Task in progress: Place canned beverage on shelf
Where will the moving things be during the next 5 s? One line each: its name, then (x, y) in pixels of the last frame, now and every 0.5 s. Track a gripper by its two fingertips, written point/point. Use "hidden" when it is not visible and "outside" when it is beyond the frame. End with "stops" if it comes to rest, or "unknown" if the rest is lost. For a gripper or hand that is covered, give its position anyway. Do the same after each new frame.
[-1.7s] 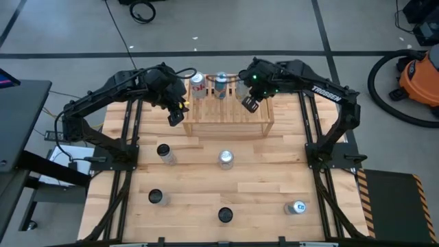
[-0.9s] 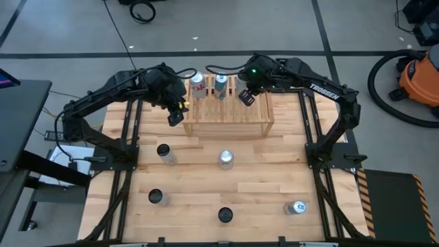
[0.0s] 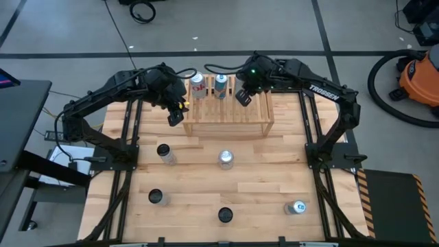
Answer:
robot's left gripper: (185, 102)/(188, 110) (183, 103)/(186, 112) (183, 104)/(186, 112) (185, 114)/(187, 123) (185, 115)/(187, 124) (185, 115)/(187, 124) (185, 115)/(187, 124) (181, 117)/(183, 126) (182, 119)/(184, 128) (176, 122)/(177, 131) (175, 129)/(176, 138)
robot's right gripper: (243, 87)/(243, 87) (248, 95)/(248, 95) (256, 99)/(257, 99) (258, 114)/(260, 110) (257, 135)/(263, 123) (251, 142)/(256, 129) (239, 152)/(240, 136) (233, 154)/(233, 137) (230, 161)/(228, 141) (226, 163)/(226, 145) (225, 162)/(225, 144)

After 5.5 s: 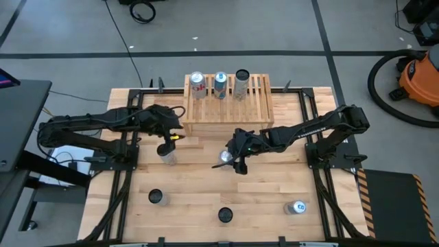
silver Diet Coke can: (226, 160) (226, 160) (226, 160) (226, 159) (226, 158) (218, 148) (210, 122) (204, 113) (198, 109) (196, 107) (196, 106)
robot's left gripper: (183, 129)/(184, 137) (192, 122)/(194, 131) (194, 120)/(196, 129) (194, 121)/(196, 129) (194, 121)/(196, 130) (194, 121)/(196, 130) (194, 121)/(195, 130) (192, 114)/(194, 122) (189, 117)/(191, 125) stops
robot's right gripper: (225, 164)/(226, 147) (225, 165)/(225, 148) (225, 165)/(225, 149) (223, 167)/(223, 150) (223, 164)/(224, 151) (216, 158)/(217, 144) (204, 128)/(208, 113) (201, 108)/(205, 94) (191, 111)/(195, 98) (191, 112)/(195, 99) (192, 109)/(197, 95)

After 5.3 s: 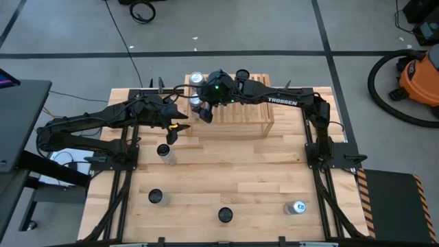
robot's left gripper: (188, 118)/(190, 126) (188, 118)/(190, 126) (186, 121)/(188, 129) (188, 132)/(189, 141) (178, 151)/(178, 160) (178, 149)/(179, 158) (183, 149)/(183, 158) (186, 148)/(186, 157) (187, 149)/(187, 159) (178, 146)/(179, 162) (170, 140)/(173, 156)
robot's right gripper: (192, 111)/(197, 95) (191, 110)/(196, 92) (192, 110)/(196, 91) (208, 124)/(209, 103) (216, 142)/(216, 120) stops

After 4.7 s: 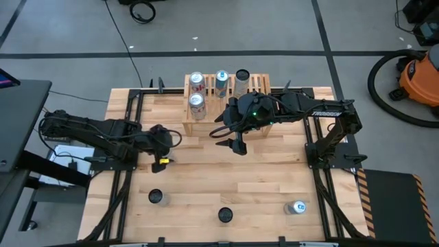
robot's left gripper: (172, 145)/(174, 161) (165, 139)/(168, 156) (163, 140)/(167, 155) (161, 141)/(165, 157) (159, 141)/(164, 156) (162, 141)/(167, 157) (163, 142)/(168, 157) (163, 144)/(167, 158) stops
robot's right gripper: (216, 145)/(215, 123) (216, 145)/(215, 123) (208, 140)/(207, 118) (201, 134)/(201, 110) (198, 127)/(197, 103) (201, 136)/(196, 110) (200, 136)/(196, 110) (201, 137)/(197, 111) (201, 137)/(197, 111) (201, 137)/(197, 113) (215, 152)/(212, 130)

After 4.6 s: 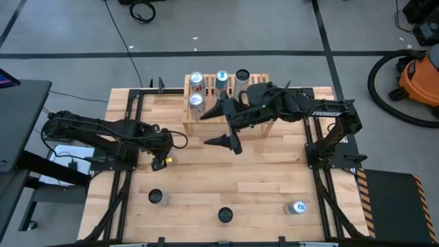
white slim can with black top: (167, 154) (167, 154) (170, 153) (180, 153) (189, 162) (199, 162) (205, 162) (207, 162) (206, 160) (211, 147) (228, 124)
robot's left gripper: (164, 146)/(167, 158) (165, 146)/(167, 158) (167, 143)/(168, 156) (176, 144)/(174, 157) (185, 151)/(180, 166) (197, 155)/(191, 169) (204, 152)/(198, 167) (203, 152)/(198, 167) (204, 151)/(197, 167) (202, 142)/(198, 161) (190, 141)/(186, 160)
robot's right gripper: (204, 143)/(200, 120) (215, 154)/(213, 132) (207, 163)/(209, 142) (204, 167)/(204, 146) (204, 168)/(201, 148) (205, 169)/(201, 149) (208, 173)/(202, 154) (208, 172)/(203, 157) (207, 170)/(204, 157) (205, 164)/(204, 151) (221, 139)/(222, 125)

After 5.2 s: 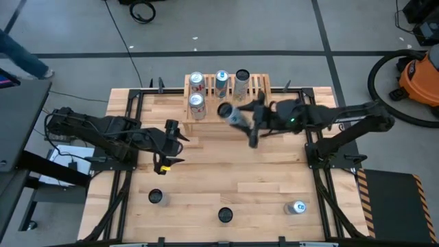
white slim can with black top: (233, 117) (257, 84) (264, 80) (264, 82) (261, 82) (259, 81) (260, 81) (262, 81) stops
robot's right gripper: (230, 124)/(233, 110) (252, 93)/(258, 79) (259, 86)/(264, 74) (260, 87)/(265, 76) (257, 86)/(261, 76) (256, 85)/(258, 76) (257, 85)/(260, 75) (256, 88)/(260, 78) (259, 86)/(262, 75) (262, 80)/(268, 69) (268, 75)/(273, 65)

